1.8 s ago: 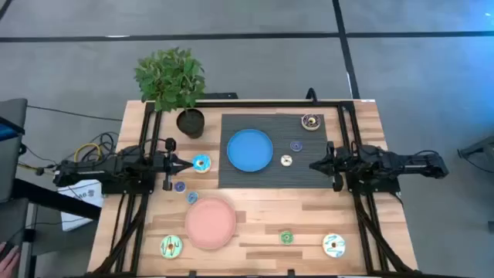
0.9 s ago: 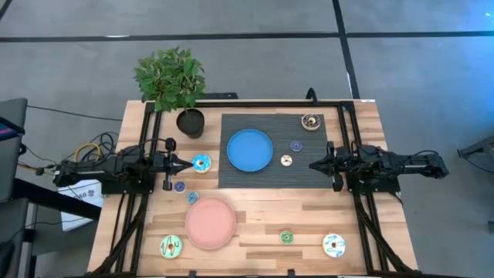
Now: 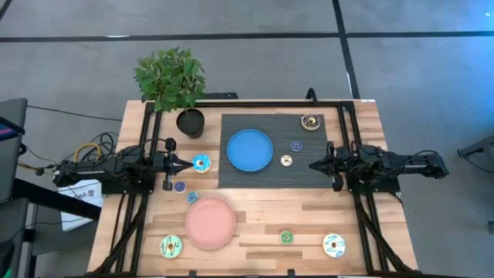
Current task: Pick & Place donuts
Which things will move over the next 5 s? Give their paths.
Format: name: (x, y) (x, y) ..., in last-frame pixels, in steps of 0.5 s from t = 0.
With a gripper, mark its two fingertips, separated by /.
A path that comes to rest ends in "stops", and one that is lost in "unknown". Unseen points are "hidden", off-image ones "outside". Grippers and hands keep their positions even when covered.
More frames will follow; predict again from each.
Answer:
robot's left gripper: (194, 165)/(194, 165) (194, 165)/(194, 165) (193, 165)/(193, 165) (193, 157)/(193, 157) (203, 144)/(203, 144) (182, 164)/(182, 164) (175, 165)/(179, 167) (176, 173)/(184, 177) stops

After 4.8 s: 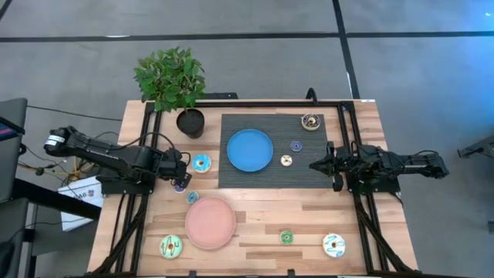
robot's left gripper: (176, 173)/(184, 178) (175, 173)/(186, 180) (175, 173)/(187, 179) (176, 178)/(188, 185) (175, 182)/(187, 189) (174, 182)/(186, 189) (175, 184)/(187, 190) (174, 184)/(187, 190) (175, 184)/(186, 189) (177, 182)/(187, 187) (194, 174)/(204, 178)

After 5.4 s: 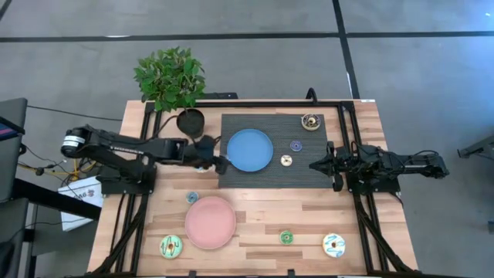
robot's left gripper: (223, 158)/(232, 163) (249, 150)/(257, 157) (249, 137)/(257, 145) (248, 136)/(256, 143) (262, 138)/(267, 147) (283, 148)/(285, 152) (278, 167)/(278, 167) (257, 174)/(257, 174) (219, 185)/(219, 185) (211, 190)/(211, 190) (200, 184)/(200, 184)
robot's right gripper: (309, 166)/(309, 166) (309, 166)/(309, 166) (309, 166)/(309, 166) (309, 166)/(309, 166) (309, 166)/(309, 166) (309, 166)/(309, 166) (309, 166)/(309, 166) (309, 166)/(309, 166) (309, 162)/(309, 162) (300, 158)/(300, 158) (307, 197)/(307, 197)

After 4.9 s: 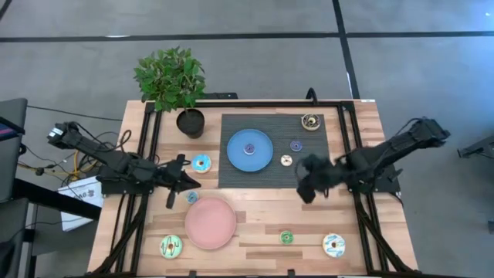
white donut with blue drizzle: (334, 246) (334, 246) (334, 246) (334, 246) (334, 246) (333, 245) (316, 230) (265, 204) (227, 200) (224, 205) (221, 209)
robot's left gripper: (201, 185)/(201, 185) (200, 185)/(200, 185) (201, 177)/(201, 177) stops
robot's right gripper: (301, 185)/(301, 185) (333, 232)/(333, 232) (337, 244)/(346, 236) (335, 244)/(344, 234) (334, 243)/(343, 234) (334, 244)/(340, 238) (323, 235)/(328, 231) (254, 193)/(256, 191) (223, 203)/(225, 200) (222, 211)/(223, 208) (221, 213)/(225, 205)

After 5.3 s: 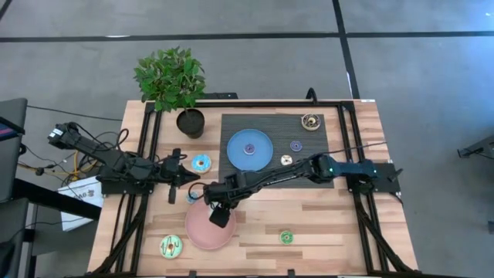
robot's left gripper: (201, 177)/(201, 177) (201, 177)/(201, 177) (200, 179)/(200, 179) (200, 179)/(200, 179) (200, 175)/(200, 175) (200, 170)/(200, 170) (195, 167)/(195, 167) (190, 162)/(190, 162) (186, 172)/(188, 176) (172, 174)/(178, 178) (172, 195)/(177, 198)
robot's right gripper: (220, 214)/(225, 204) (223, 206)/(228, 196) (243, 191)/(243, 190) (254, 194)/(254, 194) (284, 185)/(284, 185) (299, 173)/(299, 173) (299, 171)/(299, 171) stops

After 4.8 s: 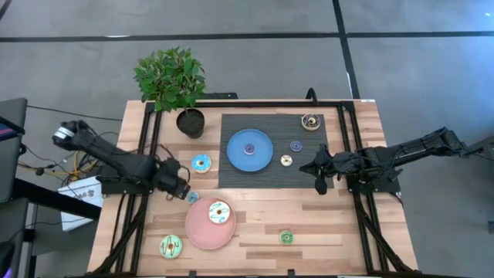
large mint green donut: (171, 246) (171, 246) (171, 246) (171, 246) (171, 246) (171, 246) (171, 246) (171, 246) hidden hidden (198, 227)
robot's left gripper: (172, 186)/(177, 189) (173, 206)/(177, 210) (166, 205)/(174, 213) (167, 223)/(170, 236) (169, 233)/(171, 246) (168, 231)/(170, 244) (169, 231)/(171, 245) (168, 235)/(169, 245) (167, 234)/(170, 241) (189, 215)/(193, 221) (195, 220)/(198, 225)

